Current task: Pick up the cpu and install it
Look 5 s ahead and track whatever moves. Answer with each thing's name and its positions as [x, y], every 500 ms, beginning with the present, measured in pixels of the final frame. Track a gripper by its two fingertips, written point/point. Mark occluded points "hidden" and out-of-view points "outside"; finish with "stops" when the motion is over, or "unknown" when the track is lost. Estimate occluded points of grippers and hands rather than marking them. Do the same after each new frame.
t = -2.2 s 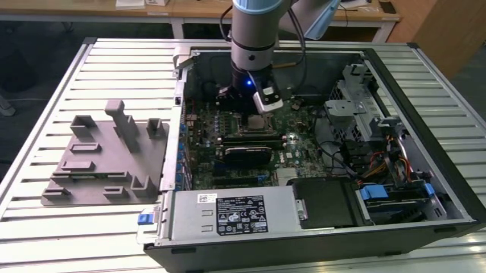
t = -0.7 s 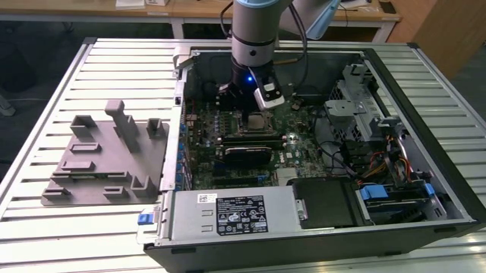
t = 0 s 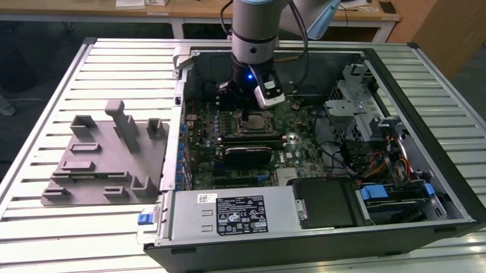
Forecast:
gripper: [245, 122]/[245, 121] [248, 121]/[248, 121] [255, 121]/[255, 121] [256, 120]/[255, 120] [256, 117]/[256, 117] [256, 115]/[256, 115] [256, 115]/[256, 115] [256, 115]/[256, 115] [255, 115]/[254, 115] [252, 115]/[252, 115] [249, 115]/[249, 115]

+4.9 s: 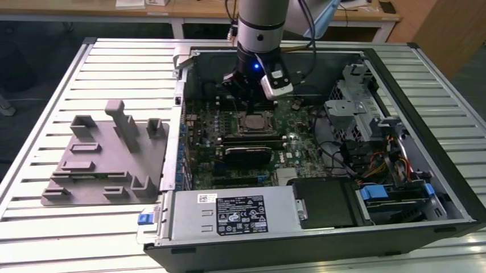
gripper: [250, 115]/[250, 115] [246, 115]/[246, 115] [241, 115]/[241, 115] [236, 115]/[235, 115] [231, 115]/[231, 115] [228, 114]/[227, 114] [226, 109]/[225, 109] [225, 104]/[225, 104] [225, 103]/[225, 103] [228, 103]/[227, 103] [236, 103]/[235, 103]

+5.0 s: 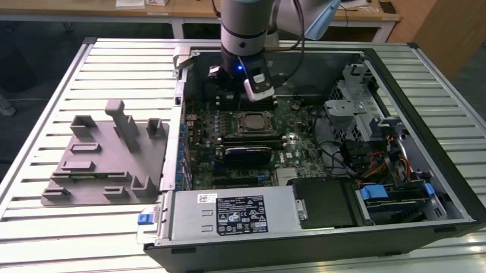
metal CPU socket lever: [239, 102] [246, 105] [251, 107] stops
gripper: [236, 103]/[235, 103] [244, 103]/[244, 103] [250, 103]/[250, 103] [251, 104]/[251, 104] [253, 104]/[253, 104] [256, 105]/[256, 105] [257, 106]/[256, 106] [257, 106]/[257, 106] stops

